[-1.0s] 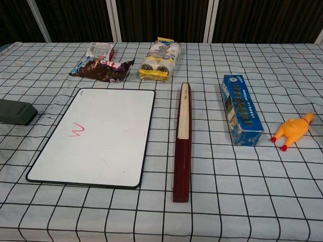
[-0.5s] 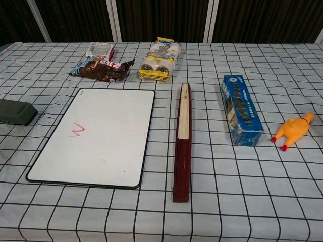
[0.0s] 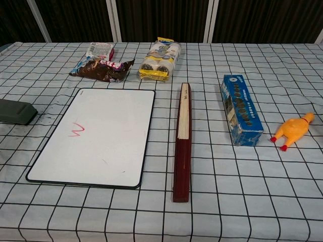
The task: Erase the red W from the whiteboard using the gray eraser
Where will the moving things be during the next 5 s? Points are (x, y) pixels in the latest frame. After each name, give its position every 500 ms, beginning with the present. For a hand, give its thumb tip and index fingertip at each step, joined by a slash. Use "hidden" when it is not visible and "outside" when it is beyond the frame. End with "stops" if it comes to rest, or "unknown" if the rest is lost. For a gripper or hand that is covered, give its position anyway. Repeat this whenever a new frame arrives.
gray eraser: (10, 111) (10, 111) (10, 111) (10, 111) (10, 111) (10, 111) (16, 104) (31, 88) (80, 99) (85, 113) (67, 131)
left robot hand: outside outside (0, 86)/(4, 68) (0, 103)/(10, 87) (0, 115)/(13, 95) (0, 119)/(13, 102) (6, 111)/(19, 96) (21, 94)/(34, 79) (69, 104)/(87, 90) (76, 119)/(93, 105) (57, 138)/(77, 123)

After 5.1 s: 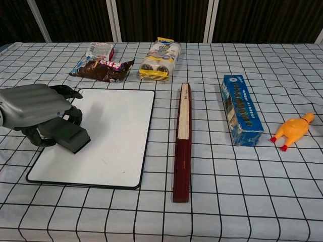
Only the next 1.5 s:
gray eraser: (64, 135) (65, 124) (21, 100) (6, 111)
left robot hand: (53, 142)/(74, 126) (55, 133)/(74, 116) (13, 109)/(29, 92) (0, 117)/(14, 97)

